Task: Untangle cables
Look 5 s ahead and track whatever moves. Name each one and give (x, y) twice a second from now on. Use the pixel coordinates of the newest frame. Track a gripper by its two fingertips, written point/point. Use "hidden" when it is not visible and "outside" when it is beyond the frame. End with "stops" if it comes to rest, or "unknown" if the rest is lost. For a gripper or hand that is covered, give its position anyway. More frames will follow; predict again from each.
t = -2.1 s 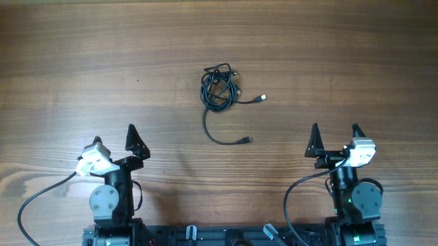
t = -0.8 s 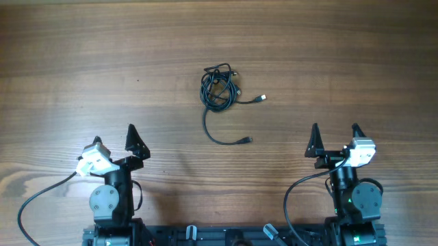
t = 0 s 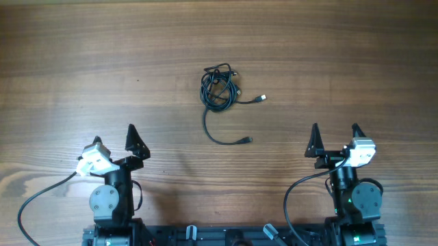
tangled black cables: (222, 96) (222, 96) (222, 96) (222, 96) (224, 97) (227, 98) (232, 97) (248, 83) (256, 77) (255, 78) (259, 81)
robot's left gripper: (99, 137)/(130, 125) (99, 137)/(130, 125) (100, 136)/(131, 125) (105, 105)/(141, 96) (133, 81)/(163, 65) (191, 87)/(208, 82) (209, 97)/(220, 95) (223, 92)/(224, 92) (236, 79)/(237, 78) (236, 77)/(236, 77) (241, 81)/(241, 81)
robot's right gripper: (315, 125)/(352, 124) (316, 124)/(353, 123) (304, 130)/(340, 125) (305, 116)/(344, 107) (284, 78)/(313, 78) (281, 82)/(306, 85) (279, 83)/(305, 87) (279, 83)/(305, 88) (271, 75)/(287, 77) (242, 80)/(251, 80) (241, 72)/(248, 71)

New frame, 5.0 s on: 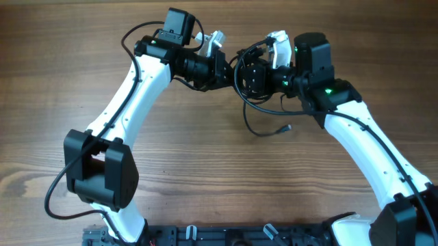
tangled black cables: (259, 81) (259, 80) (267, 80) (265, 81) (257, 79) (257, 77) (256, 74) (256, 69) (256, 64) (260, 58) (262, 52)
robot's left gripper: (241, 81)/(241, 81) (241, 79)/(242, 78) (249, 81)/(249, 81) (247, 77)/(247, 77) (239, 81)/(239, 81) (240, 82)/(241, 82) (236, 79)/(236, 79) (237, 79)/(237, 79) (237, 75)/(237, 75) (249, 62)/(250, 62) (239, 53)/(239, 53)
robot's right gripper: (241, 73)/(248, 71) (248, 57)/(248, 57) (288, 23)/(289, 23) (294, 10)/(305, 22) (253, 48)/(260, 48) (245, 55)/(246, 55) (290, 21)/(290, 21) (330, 8)/(328, 11) (304, 33)/(315, 44) (277, 49)/(286, 57) (297, 30)/(298, 32)

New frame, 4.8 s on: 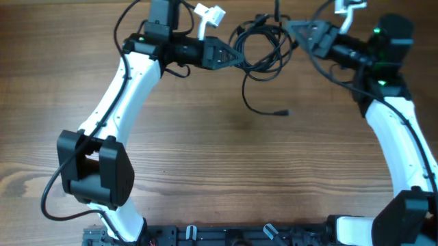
tangled black cables: (263, 53) (261, 51) (271, 59) (269, 64) (267, 70) (267, 72) (270, 68) (265, 67) (246, 72) (222, 89) (200, 109)
robot's left gripper: (242, 58)/(242, 58) (243, 54)/(243, 54) (257, 70)/(257, 70) (253, 78)/(253, 78) (251, 78)/(251, 78) (250, 77)/(250, 77) (258, 70)/(258, 70) (240, 64)/(241, 64) (216, 75)/(216, 75) (216, 74)/(224, 72) (195, 87)/(209, 84)
robot's right gripper: (290, 25)/(294, 26) (257, 45)/(262, 47) (254, 37)/(260, 41) (264, 49)/(272, 53) (247, 65)/(255, 64) (248, 67)/(256, 66) (245, 63)/(248, 63) (266, 61)/(266, 61) (283, 69)/(283, 69) (295, 70)/(306, 75) (298, 72)/(311, 79)

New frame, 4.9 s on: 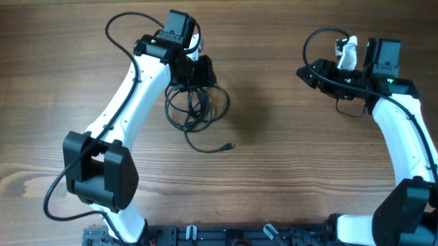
tangled black cables: (196, 111) (212, 100) (228, 90) (242, 74) (246, 73) (256, 72) (274, 83) (282, 101) (289, 111) (276, 114) (254, 118)
robot's left gripper: (202, 84)/(217, 80) (194, 91)/(200, 90) (234, 62)/(234, 62) (245, 32)/(245, 32) (244, 26)/(244, 26) (233, 34)/(234, 33) (178, 72)/(179, 72) (146, 72)/(152, 70) (94, 73)/(95, 72) (133, 54)/(136, 52) (161, 57)/(162, 57)
robot's right gripper: (298, 72)/(311, 79) (298, 72)/(312, 79) (280, 61)/(292, 62) (261, 66)/(272, 65) (263, 76)/(273, 76) (293, 62)/(293, 62) (345, 57)/(345, 57) (357, 80)/(357, 80) (360, 83)/(361, 83) (233, 40)/(233, 40) (259, 58)/(287, 69)

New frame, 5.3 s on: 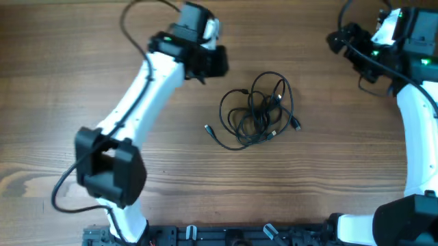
tangled black cables: (257, 116) (258, 116) (257, 102) (252, 45) (254, 42) (255, 39) (261, 38) (266, 47) (214, 68) (237, 103) (233, 111)
robot's left gripper: (220, 66)/(226, 65) (265, 118)/(272, 120) (266, 131)/(271, 132) (261, 48)/(262, 48) (262, 51)/(262, 51) (271, 31)/(271, 31) outside outside (225, 17)/(225, 17) (224, 102)/(251, 92) (218, 97)/(249, 102)
robot's right gripper: (327, 38)/(351, 58) (326, 43)/(352, 62) (326, 44)/(352, 62) (308, 41)/(330, 54) (283, 36)/(293, 40) (284, 36)/(289, 38) (307, 47)/(311, 50) (351, 52)/(355, 55) (313, 53)/(316, 54) (316, 46)/(334, 55) (315, 44)/(337, 55)

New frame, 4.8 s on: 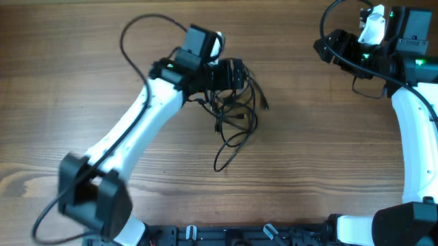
tangled black cables: (233, 111) (233, 111) (235, 113) (235, 113) (240, 92) (240, 68) (238, 65) (235, 68) (235, 64) (243, 71) (240, 80)
robot's left gripper: (214, 78)/(245, 76) (219, 111)/(244, 121) (235, 130)/(253, 139) (229, 137)/(244, 143) (258, 102)/(258, 102) outside outside outside outside outside (213, 30)/(214, 30)
robot's right gripper: (315, 44)/(336, 55) (315, 44)/(340, 56) (316, 45)/(343, 57) (316, 45)/(343, 57) (317, 44)/(343, 57) (316, 45)/(343, 58) (308, 44)/(333, 55) (259, 47)/(281, 46) (255, 38)/(256, 38) (307, 36)/(307, 36) (297, 39)/(298, 39)

